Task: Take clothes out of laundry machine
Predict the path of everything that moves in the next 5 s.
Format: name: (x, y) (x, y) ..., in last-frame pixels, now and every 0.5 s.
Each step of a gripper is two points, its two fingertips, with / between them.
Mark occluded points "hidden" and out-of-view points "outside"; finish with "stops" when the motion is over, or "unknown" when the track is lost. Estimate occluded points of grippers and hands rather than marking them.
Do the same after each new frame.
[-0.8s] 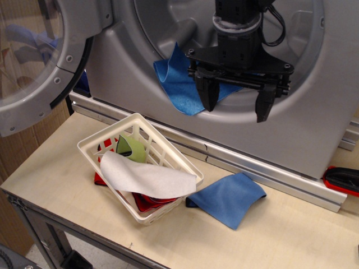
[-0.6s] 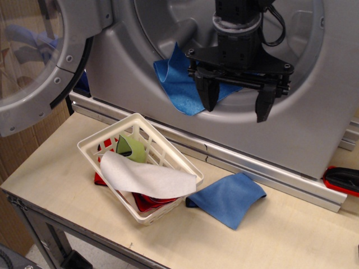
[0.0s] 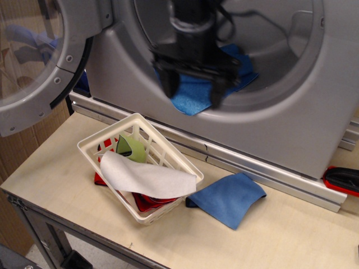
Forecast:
bright blue cloth: (202, 78) (202, 78) (205, 77) (207, 77) (206, 79) (194, 85) (169, 81) (155, 84) (136, 106) (128, 135) (133, 152)
black robot gripper: (170, 97)/(215, 108) (172, 73)/(210, 89) (175, 73)/(209, 89) (178, 73)/(209, 88) (178, 80)/(201, 91) (171, 92)/(180, 96) (144, 83)/(153, 85) (135, 87)/(144, 88) (121, 109)/(132, 110) (114, 142)/(125, 142) (126, 166)/(134, 165)

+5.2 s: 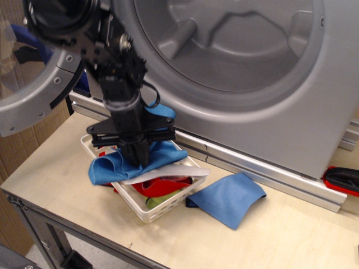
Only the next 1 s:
bright blue cloth: (137, 151) (133, 154) (130, 159)
white plastic laundry basket: (145, 165) (141, 168) (139, 169)
white cloth: (156, 170) (149, 176) (147, 179)
black robot gripper: (137, 167)/(144, 166) (129, 178)/(137, 177) (114, 163)/(135, 161)

